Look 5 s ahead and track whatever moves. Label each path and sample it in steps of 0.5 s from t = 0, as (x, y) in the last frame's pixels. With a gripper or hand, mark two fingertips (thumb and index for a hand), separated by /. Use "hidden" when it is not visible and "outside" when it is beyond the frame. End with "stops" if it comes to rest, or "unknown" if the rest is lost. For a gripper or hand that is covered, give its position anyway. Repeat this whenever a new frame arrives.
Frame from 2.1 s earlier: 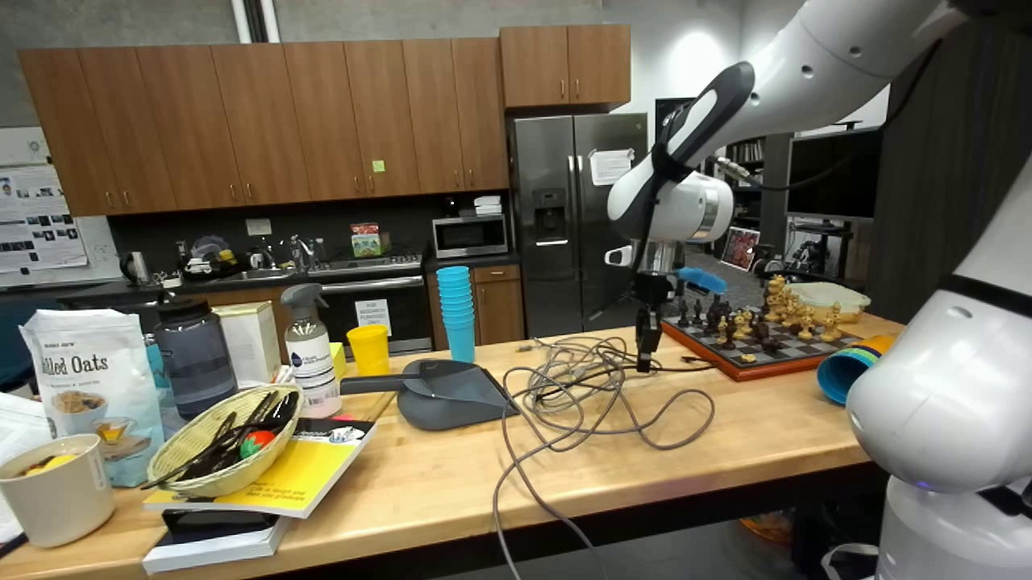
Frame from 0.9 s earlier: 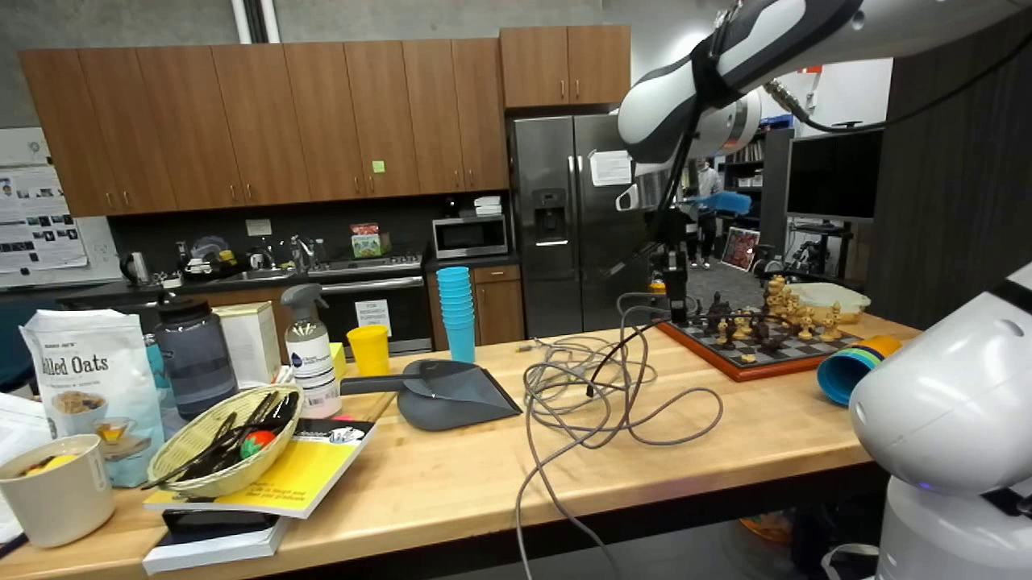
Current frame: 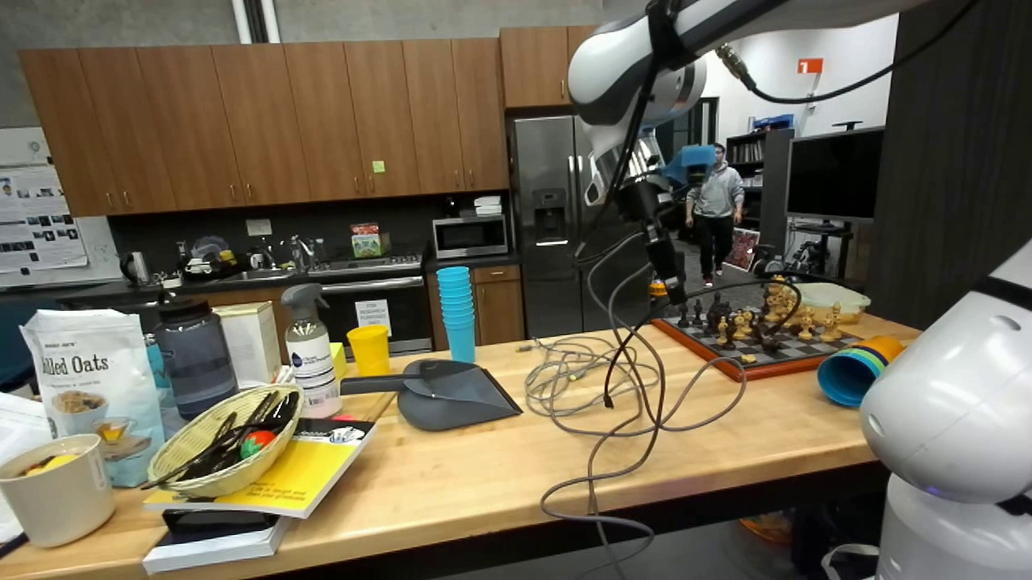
black cable: (697, 303) (687, 294) (644, 285) (592, 296) (542, 291) (520, 271) (499, 252) (493, 238) (506, 230) (520, 221) (529, 216)
long gray cable: (632, 403) (628, 399) (606, 396) (559, 396) (520, 402) (505, 399) (489, 396) (480, 396) (480, 399) stops
hand on the left: (692, 224)/(689, 227) (698, 228)/(695, 233) (697, 237)/(694, 242) (699, 239)/(695, 244) (701, 248)/(697, 253) outside outside outside outside (382, 311)/(377, 314) (322, 313)/(319, 319)
hand on the right: (735, 221)/(737, 224) (748, 230)/(750, 235) (746, 234)/(748, 238) (762, 245)/(766, 250) (760, 255)/(764, 260) (707, 271)/(710, 276) (653, 286)/(656, 291) (590, 302)/(594, 307) (518, 318)/(522, 324) (445, 334)/(450, 340) (387, 346)/(392, 353)
gripper: (681, 305)/(680, 306) (673, 301)/(673, 301) (633, 289)/(633, 289) (559, 289)/(558, 289) (516, 282)/(515, 283) (484, 263)/(482, 264) (473, 242)/(471, 243) (474, 231)/(472, 232) (485, 211)/(482, 212) (495, 203)/(492, 204) (503, 199)/(500, 199)

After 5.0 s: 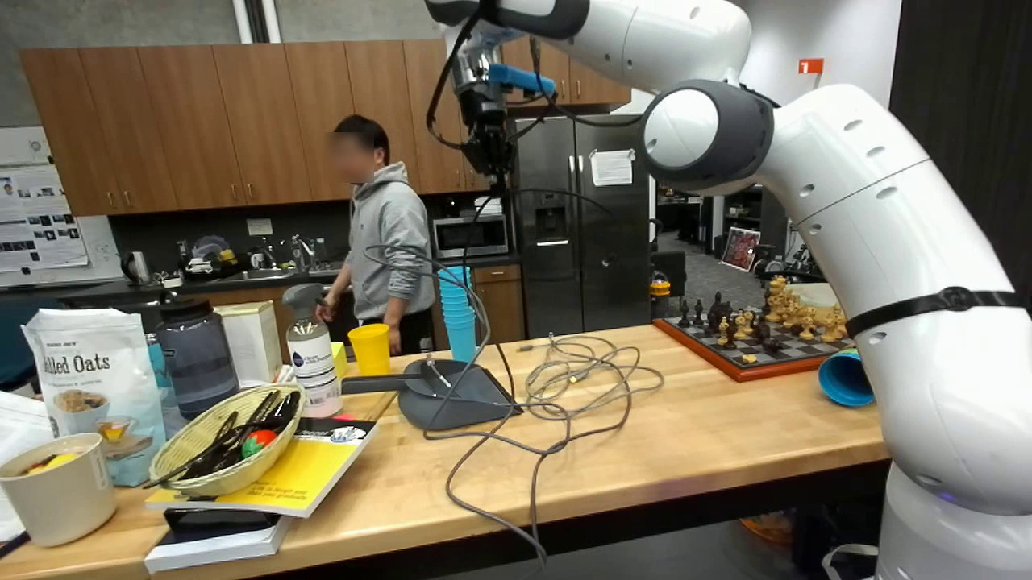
black cable: (529, 216) (543, 209) (562, 197) (568, 207) (571, 231) (560, 241) (527, 264) (511, 283) (494, 298) (472, 327) (469, 333)
long gray cable: (476, 403) (482, 405) (509, 421) (565, 450) (614, 487) (621, 491) (621, 492) (621, 495) (616, 494) (598, 484) (595, 480)
hand on the left: (322, 313)/(319, 319) outside outside outside outside outside outside outside (355, 353)/(350, 361) outside outside
hand on the right: (387, 346)/(392, 353) outside outside outside outside outside outside (353, 324)/(358, 329) outside (560, 293)/(555, 301) (617, 303)/(613, 310)
gripper: (503, 199)/(500, 199) (517, 192)/(515, 191) (555, 203)/(553, 202) (583, 212)/(580, 211) (580, 219)/(578, 219) (565, 229)/(563, 230) (525, 258)/(524, 258) (506, 274)/(506, 274) (491, 292)/(491, 291) (472, 319)/(472, 319) (463, 333)/(464, 333)

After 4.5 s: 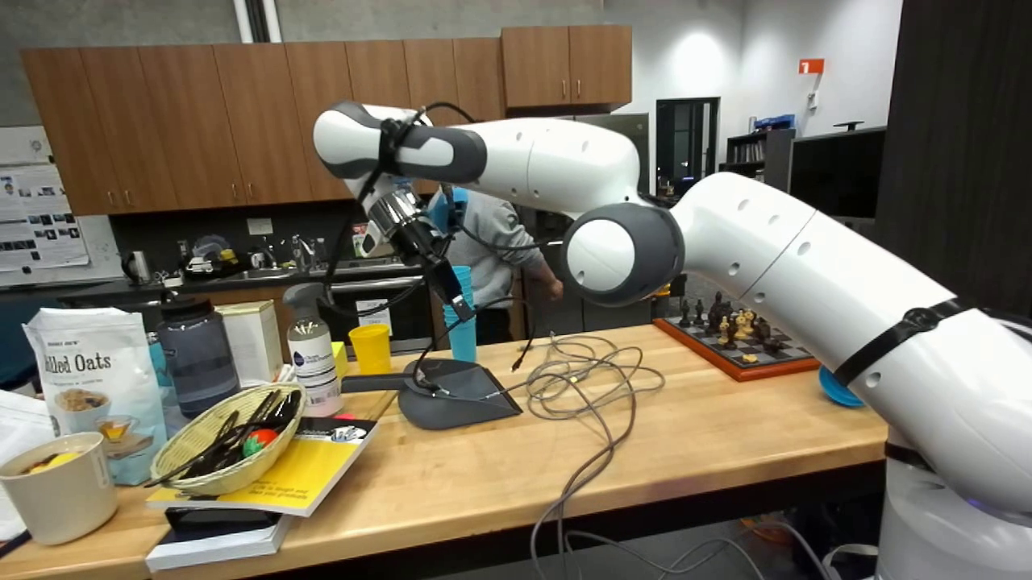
black cable: (471, 329) (469, 334) (468, 333) (469, 328) (471, 325) (473, 322) (474, 318) (475, 311) (478, 292) (481, 291) (480, 314)
long gray cable: (597, 483) (595, 479) (587, 462) (581, 446) stops
hand on the right: (560, 293)/(555, 301) (621, 303)/(617, 310) (658, 309)/(655, 316) outside outside outside outside outside outside outside outside
gripper: (471, 321)/(471, 320) (463, 334)/(464, 333) (466, 331)/(466, 330) (470, 315)/(471, 314) (474, 313)/(474, 312) (474, 313)/(474, 312) (473, 314)/(473, 314) (473, 303)/(473, 302) (480, 274)/(481, 274) (484, 274)/(485, 274) (482, 304)/(483, 304)

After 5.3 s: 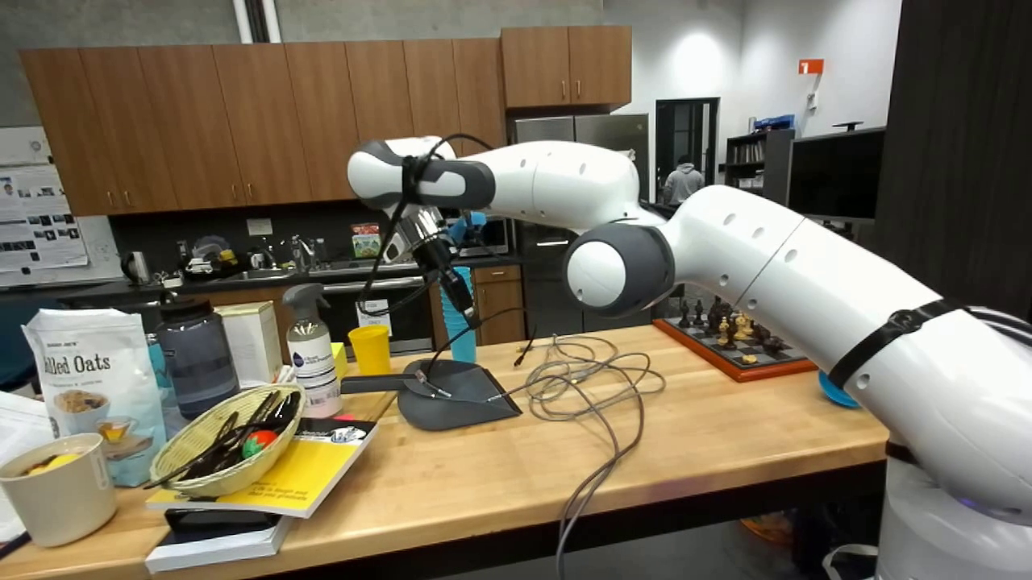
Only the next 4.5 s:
black cable: (476, 335) (465, 358) (461, 361) (484, 388) stops
long gray cable: (584, 438) (590, 438) (590, 438) (591, 438) (595, 438) (609, 433) (619, 425) stops
gray dustpan: (443, 395) (430, 401) stops
stack of blue cups: (458, 314) (459, 316) (460, 316) (460, 316) (462, 316) (470, 316) (485, 325) hidden hidden hidden
gripper: (478, 328)/(479, 328) (472, 358)/(472, 358) (471, 361)/(472, 361) (469, 361)/(474, 359) (467, 347)/(473, 346) (474, 322)/(473, 325) (490, 311)/(483, 314) (507, 306)/(498, 309) (522, 304)/(512, 306) (547, 290)/(537, 291)

